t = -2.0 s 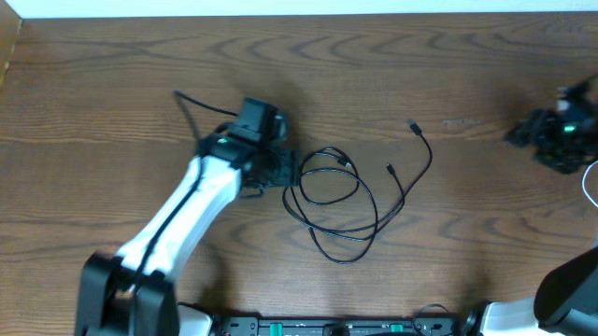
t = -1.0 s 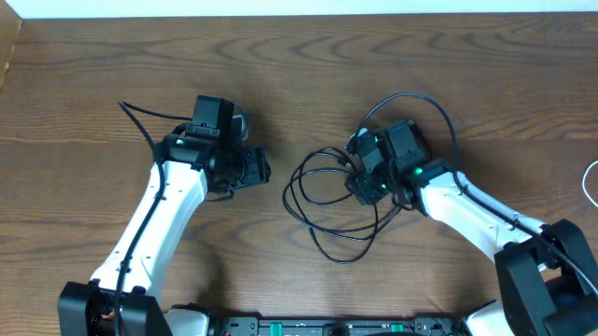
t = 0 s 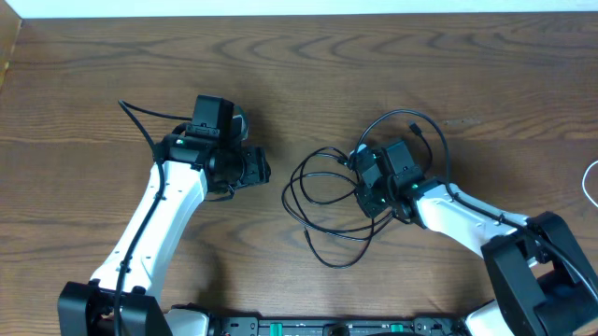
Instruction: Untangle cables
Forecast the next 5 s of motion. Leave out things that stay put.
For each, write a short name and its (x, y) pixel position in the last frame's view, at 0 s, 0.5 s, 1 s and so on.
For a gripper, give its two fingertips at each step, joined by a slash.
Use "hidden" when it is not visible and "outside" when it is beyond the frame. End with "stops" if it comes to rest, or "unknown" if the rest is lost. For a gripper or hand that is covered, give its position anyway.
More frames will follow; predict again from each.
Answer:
black cable with large plug: (360, 205) (363, 187) stops
robot's left gripper: (242, 176)/(269, 171) (242, 177)/(269, 171) (241, 177)/(269, 171) (241, 177)/(269, 171) (241, 177)/(269, 171) (241, 178)/(269, 172) (241, 179)/(269, 173) (241, 179)/(269, 173) (251, 179)/(278, 174) (265, 172)/(299, 169) (299, 173)/(327, 174)
robot's right gripper: (358, 191)/(358, 191) (387, 125)/(387, 125) (391, 175)/(401, 174) (363, 166)/(377, 168) (347, 155)/(361, 172) (361, 141)/(372, 157) (353, 141)/(360, 150) (353, 147)/(353, 147) (359, 110)/(359, 110) (377, 184)/(386, 185) (384, 195)/(393, 196)

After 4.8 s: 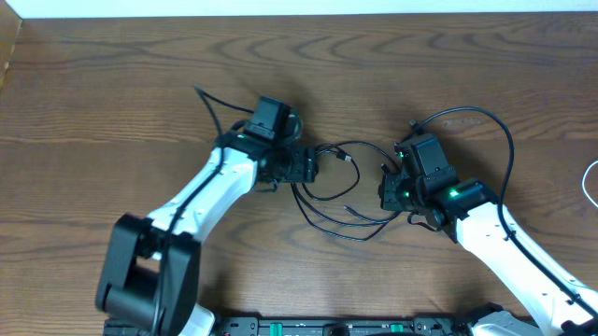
black cable with large plug: (363, 185) (363, 185) (365, 185) (367, 185) (368, 185) (368, 185) (369, 185) (370, 185) (375, 181) (376, 174) (364, 165)
coiled black cable: (340, 184) (341, 184) (344, 183) (346, 181) (349, 180) (349, 180) (350, 180) (351, 180) (356, 173) (358, 162) (354, 162)
robot's left gripper: (287, 169)/(317, 169) (302, 180)/(328, 182) (327, 185)/(334, 185) (306, 149)/(309, 149) (293, 182)/(306, 181) (302, 192)/(320, 191) (308, 201)/(328, 196) (313, 204)/(333, 199) (328, 192)/(334, 190) (322, 160)/(323, 159) (296, 115)/(298, 114)
robot's right gripper: (380, 190)/(391, 191) (386, 198)/(394, 199) (388, 203)/(397, 204) (398, 206)/(412, 207) (393, 208)/(406, 209) (391, 211)/(404, 213) (393, 216)/(407, 218) (394, 218)/(408, 220) (395, 222)/(410, 223) (396, 223)/(411, 225) (369, 169)/(387, 169)

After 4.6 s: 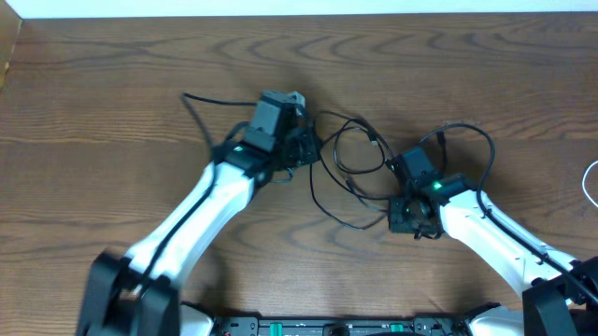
black cable with large plug: (376, 173) (361, 163) (347, 153) (344, 147) (401, 108) (503, 138) (494, 171) (491, 184) stops
coiled black cable: (358, 160) (354, 162) (349, 165) (349, 165) (347, 163) (391, 153) (408, 155) stops
robot's left gripper: (320, 144)/(321, 143) (290, 110)/(292, 110) (292, 115)/(294, 115) (307, 113)/(308, 113) (298, 139)/(314, 138) (294, 164)/(311, 160) (313, 155)/(335, 154) (326, 163)/(355, 169) (361, 137)/(389, 153) (402, 135)/(429, 147) (394, 150)/(422, 158)
robot's right gripper: (394, 221)/(411, 223) (364, 171)/(383, 171) (324, 173)/(339, 159) (311, 171)/(313, 166) (383, 67)/(383, 67) (565, 32)/(565, 32) (517, 119)/(517, 119) (511, 140)/(511, 140) (509, 148)/(509, 148) (508, 154)/(508, 154) (508, 154)/(508, 154)

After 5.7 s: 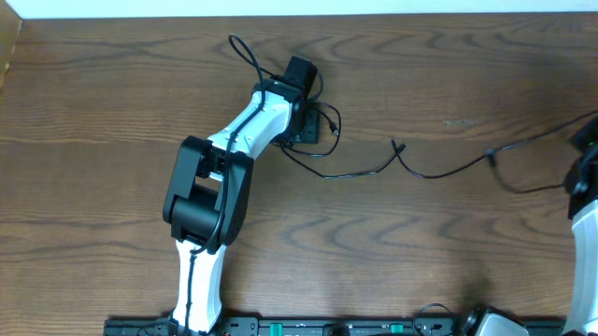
black cable with large plug: (519, 154) (556, 161) (562, 135) stops
coiled black cable: (325, 145) (301, 148) (301, 148) (301, 148) (299, 148) (322, 138) (442, 130) (507, 132) (517, 136) stops
robot's left gripper: (287, 136)/(311, 137) (274, 139)/(300, 139) (280, 135)/(308, 135) (230, 129)/(271, 123) (223, 133)/(266, 126) (223, 134)/(266, 128) (223, 134)/(266, 128) (223, 135)/(266, 129) (223, 135)/(266, 129) (231, 136)/(275, 136) (201, 185)/(249, 184)
robot's right gripper: outside outside (517, 140)/(534, 154) (410, 149)/(435, 157) (341, 159)/(358, 162) (348, 147)/(348, 147) outside outside outside (445, 122)/(487, 128) (419, 165)/(460, 167)

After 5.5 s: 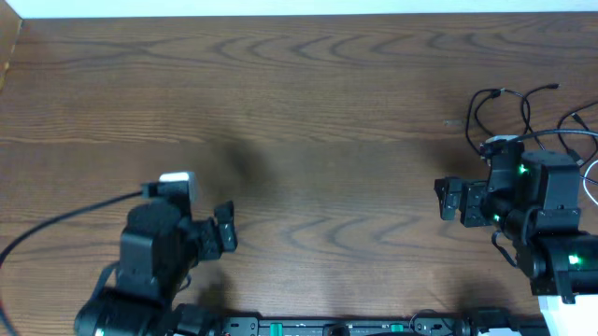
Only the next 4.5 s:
robot's left gripper: (180, 207)/(231, 205) (175, 216)/(226, 214) (175, 216)/(226, 214) (175, 216)/(226, 214) (175, 216)/(226, 214) (168, 213)/(220, 209) (159, 195)/(207, 188) (172, 189)/(218, 186) (177, 191)/(223, 188) (177, 191)/(223, 189)
robot's right gripper: (437, 183)/(488, 180) (438, 183)/(489, 180) (436, 180)/(490, 168) (424, 195)/(473, 184) stops

